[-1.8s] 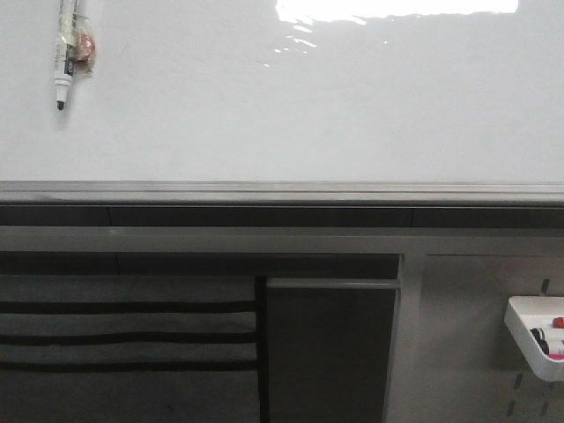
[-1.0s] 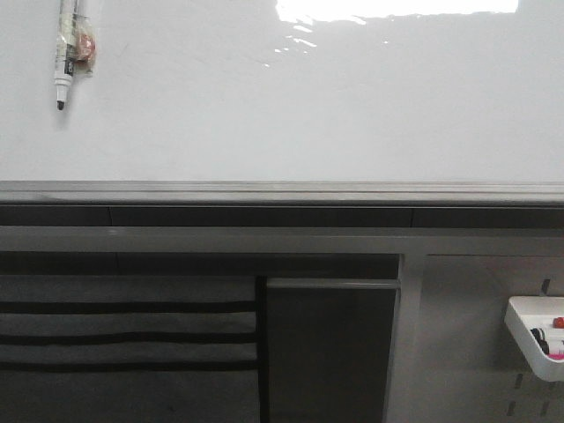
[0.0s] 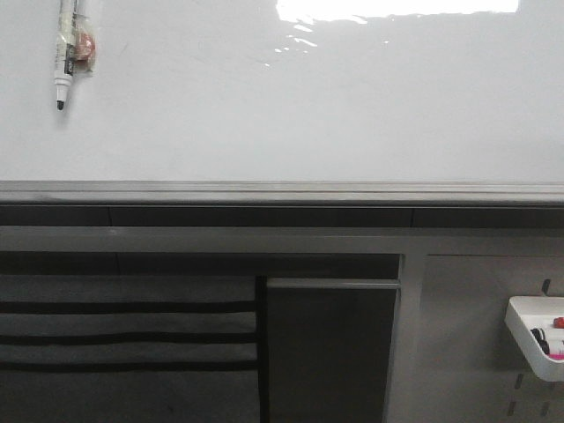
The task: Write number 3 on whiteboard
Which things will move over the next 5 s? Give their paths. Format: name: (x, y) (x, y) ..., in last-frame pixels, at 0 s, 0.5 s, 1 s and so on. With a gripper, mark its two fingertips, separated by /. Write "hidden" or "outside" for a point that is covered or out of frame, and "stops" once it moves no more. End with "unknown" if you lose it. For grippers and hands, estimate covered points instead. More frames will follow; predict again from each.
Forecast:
whiteboard marker with taped red magnet: (69, 46) (69, 46) (69, 46) (69, 46) (69, 46) (69, 46) (69, 46) (70, 46) (70, 48) (84, 30) (146, 21)
left gripper: outside outside outside outside outside outside (51, 60)/(16, 60) (78, 73)/(44, 67) (81, 84)/(57, 74) (74, 81)/(60, 60) (118, 92)/(103, 65)

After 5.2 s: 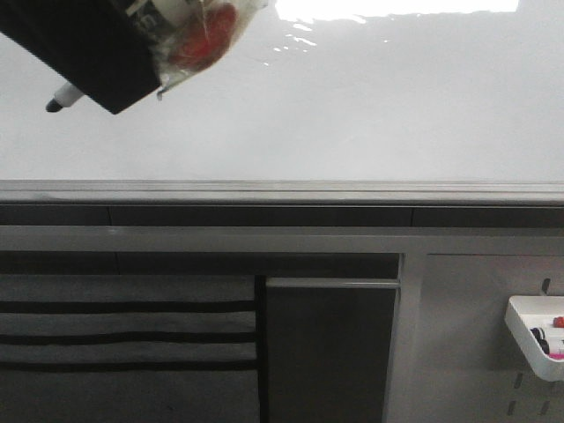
whiteboard marker with taped red magnet: (173, 18) (173, 18) (173, 18) (286, 23) (400, 27) (515, 32) (371, 9) (344, 24) (328, 40) (322, 67) (317, 95)
right gripper: outside outside (247, 5)/(261, 4) (349, 8)/(361, 6) (452, 10)/(463, 8) (555, 12)/(562, 11) (398, 0)/(412, 0) (354, 13)/(377, 12) (335, 32)/(356, 29) (329, 59)/(351, 57) (324, 86)/(346, 84)

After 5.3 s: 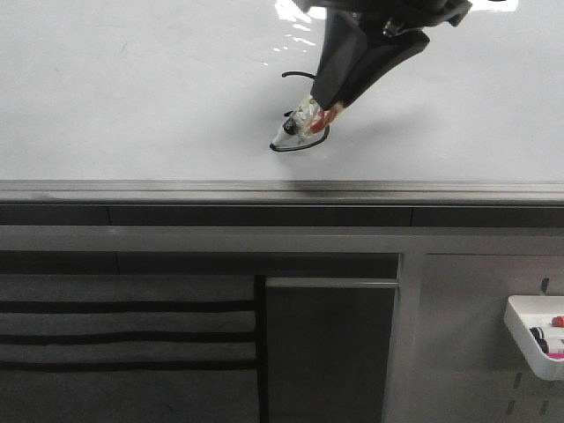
whiteboard marker with taped red magnet: (314, 111) (319, 37) (281, 27) (284, 27) (285, 29) (220, 30) (129, 45) (55, 56) stops
left gripper: outside outside (152, 79)/(162, 26) (263, 92)/(241, 37) (259, 93)/(241, 53) (207, 78)/(194, 53) (130, 85)/(112, 68) (67, 91)/(44, 81) (45, 28)/(8, 23) outside outside
right gripper: (321, 102)/(344, 100) (354, 25)/(373, 21) (347, 14)/(360, 5) (349, 16)/(361, 7) (349, 20)/(363, 6) outside outside outside outside outside outside

